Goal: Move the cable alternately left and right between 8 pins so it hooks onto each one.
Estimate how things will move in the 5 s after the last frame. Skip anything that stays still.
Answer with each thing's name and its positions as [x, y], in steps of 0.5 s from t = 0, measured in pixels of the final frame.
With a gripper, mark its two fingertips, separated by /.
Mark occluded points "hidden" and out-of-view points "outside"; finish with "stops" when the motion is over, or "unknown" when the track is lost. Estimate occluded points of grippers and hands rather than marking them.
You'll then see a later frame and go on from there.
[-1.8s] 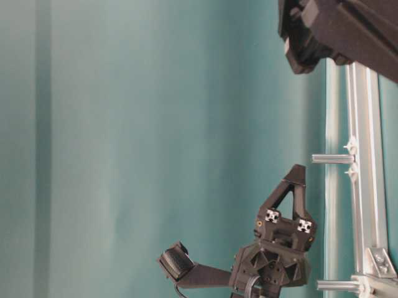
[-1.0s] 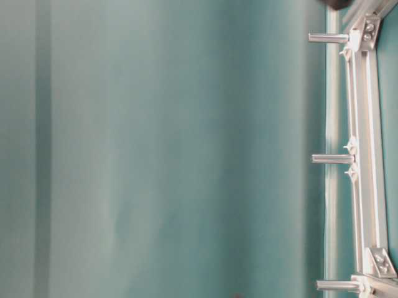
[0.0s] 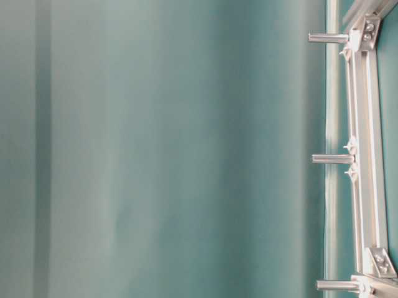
robot's right gripper: outside outside outside [389, 72]/[382, 69] [397, 179]/[390, 169] outside outside outside outside outside outside

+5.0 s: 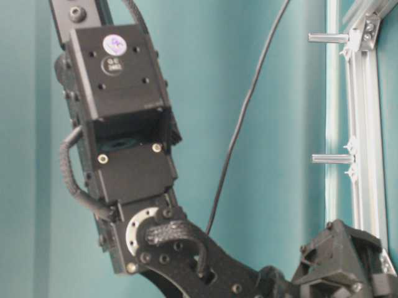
white flat cable: hidden hidden hidden hidden [384, 216] [373, 260] hidden hidden hidden hidden [315, 291]
robot's right gripper: outside outside outside outside [372, 230]/[370, 213] [353, 279]/[351, 262] outside outside outside outside outside

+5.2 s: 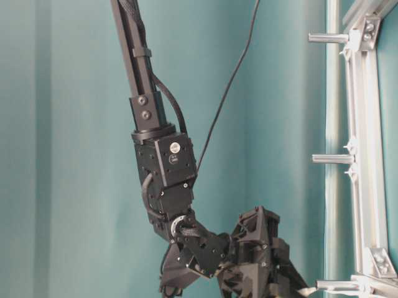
white flat cable: [315, 291] [340, 279] [341, 268] [343, 258] [347, 246] [352, 241] [350, 231] [351, 243] [350, 240] [345, 205] [338, 191]
robot's right gripper: outside/[301, 290] [328, 286]/[326, 272] [323, 266]/[322, 252] [328, 253]/[326, 238] [334, 216]/[333, 201] [345, 197]/[343, 181] [337, 182]/[334, 169] [343, 197]/[340, 185] [347, 203]/[345, 193] [336, 108]/[332, 100] [312, 84]/[307, 79]

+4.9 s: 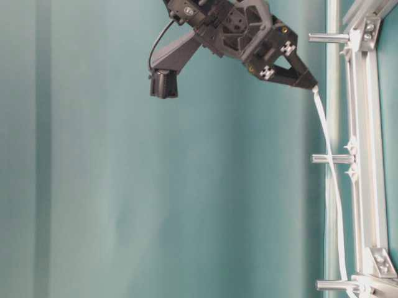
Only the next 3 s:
white flat cable: [337, 192] [340, 187] [344, 183] [342, 176] [342, 161] [343, 159] [343, 156]
robot's right gripper: [313, 86]/[308, 81] [307, 78]/[302, 74] [301, 77]/[296, 72] [300, 61]/[294, 56] [308, 18]/[302, 14] [325, 16]/[321, 12] [334, 11]/[330, 6]

